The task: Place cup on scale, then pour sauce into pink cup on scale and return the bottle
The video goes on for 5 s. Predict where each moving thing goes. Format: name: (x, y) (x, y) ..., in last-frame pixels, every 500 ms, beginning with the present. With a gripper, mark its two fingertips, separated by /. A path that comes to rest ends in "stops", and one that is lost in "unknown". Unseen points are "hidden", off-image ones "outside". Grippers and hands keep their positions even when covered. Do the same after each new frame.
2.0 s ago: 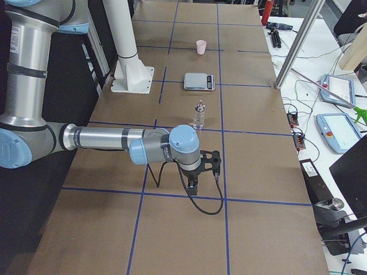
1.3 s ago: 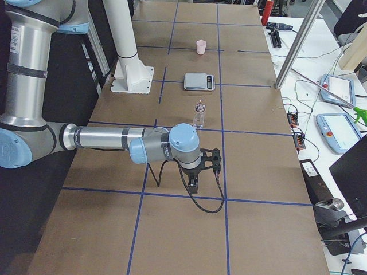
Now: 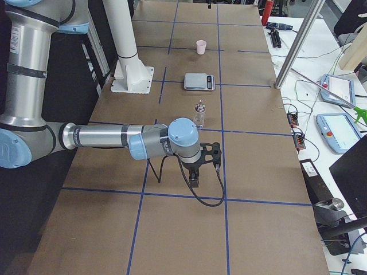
pink cup: (201, 47) (201, 47) (201, 47) (201, 47) (201, 47) (201, 47) (201, 47) (200, 47) (200, 49) (199, 53) (198, 57)
robot's left gripper: (216, 6)/(211, 11) (209, 19)/(206, 23) (203, 30)/(202, 36) (204, 35)/(203, 41) (203, 37)/(202, 43) (203, 41)/(202, 47) (202, 43)/(202, 46) (202, 45)/(202, 45) (201, 43)/(201, 43) (201, 41)/(201, 42) (198, 54)/(198, 55)
robot's right gripper: (197, 162)/(197, 183) (197, 162)/(197, 183) (197, 162)/(197, 182) (197, 161)/(197, 182) (197, 161)/(197, 181) (197, 161)/(197, 181) (196, 161)/(196, 181) (196, 161)/(196, 182) (196, 161)/(196, 181) (196, 161)/(196, 181) (197, 154)/(198, 174)

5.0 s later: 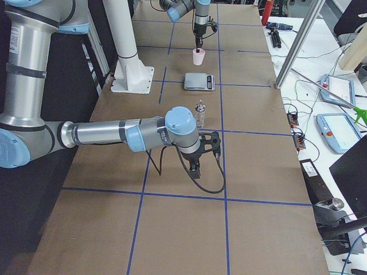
pink cup: (198, 57) (198, 67) (197, 72) stops
robot's left gripper: (198, 55)/(198, 55) (197, 66)/(197, 66) (195, 70)/(195, 70) (195, 69)/(196, 72) (197, 62)/(199, 68) (200, 49)/(202, 54) (205, 38)/(206, 43) (211, 27)/(210, 33) (214, 22)/(212, 28) (216, 15)/(212, 22) (217, 10)/(211, 16)
robot's right gripper: (197, 154)/(198, 174) (196, 154)/(197, 174) (196, 151)/(197, 171) (196, 143)/(198, 163) (188, 116)/(189, 135) (179, 98)/(179, 115) (175, 88)/(174, 103) (179, 93)/(177, 106) (180, 102)/(180, 114) (181, 105)/(181, 118) (184, 108)/(185, 120)

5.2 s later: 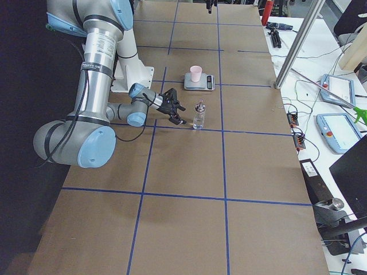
clear glass sauce bottle: (199, 116) (199, 116) (199, 116) (199, 116) (199, 115) (199, 115) (202, 109) (207, 99) (211, 90) (209, 85) (207, 80)
robot's left gripper: (216, 8)/(211, 15) (216, 6)/(210, 12) (216, 5)/(211, 11) (217, 4)/(211, 10) (217, 3)/(211, 10) (217, 3)/(212, 10) (218, 3)/(212, 10) (218, 2)/(212, 9) (218, 1)/(213, 8) outside outside
robot's right gripper: (185, 111)/(186, 123) (186, 113)/(188, 124) (188, 113)/(190, 124) (194, 113)/(196, 123) (199, 112)/(201, 122) (201, 111)/(203, 120) (205, 110)/(206, 118) (210, 103)/(212, 110) (215, 87)/(218, 93) (214, 83)/(218, 84) (211, 81)/(215, 80)

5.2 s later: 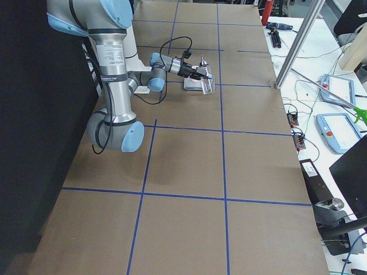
clear glass sauce bottle: (206, 78) (203, 78) (201, 77) (202, 77) (202, 77) (204, 76) (206, 74) (207, 72) stops
robot's right gripper: (209, 80)/(213, 78) (203, 79)/(206, 75) (204, 79)/(207, 74) (206, 79)/(208, 72) (207, 80)/(209, 72) (208, 81)/(210, 73) (210, 77)/(211, 68) (211, 77)/(212, 67) (212, 74)/(212, 64) stops

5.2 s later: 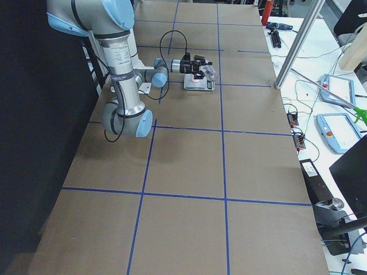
clear glass sauce bottle: (208, 72) (208, 77) (208, 77) (208, 75) (208, 75) (209, 86) (210, 97) (210, 106) (209, 115) (208, 115) (206, 115)
robot's right gripper: (212, 74)/(213, 65) (211, 77)/(213, 69) (211, 77)/(212, 70) (210, 74)/(212, 70) (211, 74)/(213, 75) (214, 86)/(216, 91) (214, 96)/(214, 104) (213, 109)/(212, 117) (214, 114)/(213, 122) (212, 113)/(211, 121) (211, 114)/(209, 122)

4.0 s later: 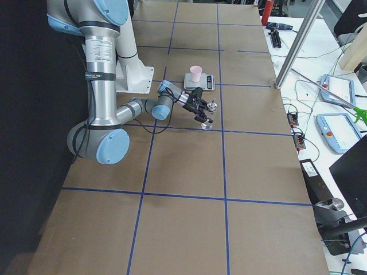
robot's right gripper: (214, 114)/(213, 122) (212, 113)/(211, 121) (211, 114)/(209, 122) (210, 115)/(209, 123) (210, 116)/(209, 124) (209, 114)/(207, 124) (208, 112)/(206, 123) (199, 114)/(198, 125) (187, 114)/(186, 125) (176, 108)/(173, 118) (183, 90)/(181, 98)

